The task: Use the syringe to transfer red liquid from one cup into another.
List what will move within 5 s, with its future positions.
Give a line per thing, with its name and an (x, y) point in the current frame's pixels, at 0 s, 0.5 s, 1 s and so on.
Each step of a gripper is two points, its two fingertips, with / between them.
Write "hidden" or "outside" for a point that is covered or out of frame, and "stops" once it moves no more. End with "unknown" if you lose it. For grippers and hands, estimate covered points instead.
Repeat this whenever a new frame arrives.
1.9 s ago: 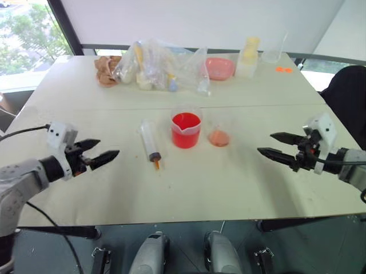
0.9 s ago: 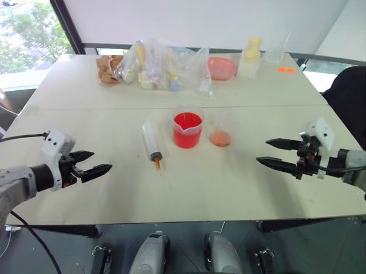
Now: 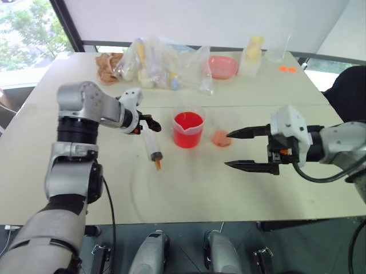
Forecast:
clear syringe with orange tip: (151, 142) (146, 143) (141, 104) (173, 67) (193, 80) (196, 92) (196, 100) (193, 102) (192, 98) (193, 95) (185, 88)
left gripper: (151, 116)/(161, 130) (151, 120)/(156, 131) (147, 83)/(155, 86) (175, 39)/(191, 47) (194, 57)/(211, 70) (198, 68)/(214, 82) (198, 77)/(215, 91) (194, 80)/(210, 93) (191, 80)/(207, 92) (191, 82)/(206, 94) (178, 77)/(196, 84)
right gripper: (226, 135)/(224, 163) (227, 134)/(224, 163) (238, 123)/(232, 150) (272, 48)/(251, 76) (266, 1)/(240, 31) (234, 26)/(214, 55) (223, 40)/(206, 67) (205, 62)/(203, 73) (203, 60)/(204, 67) (214, 50)/(209, 60) (259, 59)/(239, 83)

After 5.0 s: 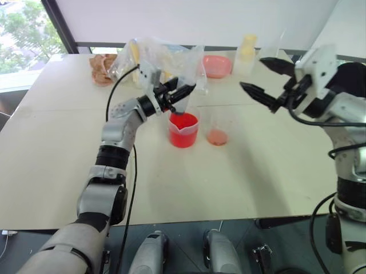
clear syringe with orange tip: (185, 88) (226, 66) (246, 70) (245, 84) (243, 90) (242, 97) (241, 100) (233, 92) (249, 67) (168, 31) (143, 118)
left gripper: (178, 77)/(196, 84) (222, 48)/(243, 56) (244, 52)/(265, 61) (244, 68)/(265, 79) (242, 74)/(261, 86) (242, 78)/(261, 90) (242, 78)/(261, 90) (233, 69)/(250, 82) (247, 42)/(271, 52) (170, 0)/(179, 3) (145, 94)/(155, 99)
right gripper: (259, 59)/(239, 83) (311, 31)/(282, 55) (318, 15)/(285, 41) (292, 22)/(269, 44) (268, 41)/(264, 53) (260, 54)/(260, 64) (257, 63)/(256, 72) (260, 63)/(248, 75) (284, 73)/(261, 88) (248, 81)/(233, 107) (207, 116)/(199, 142)

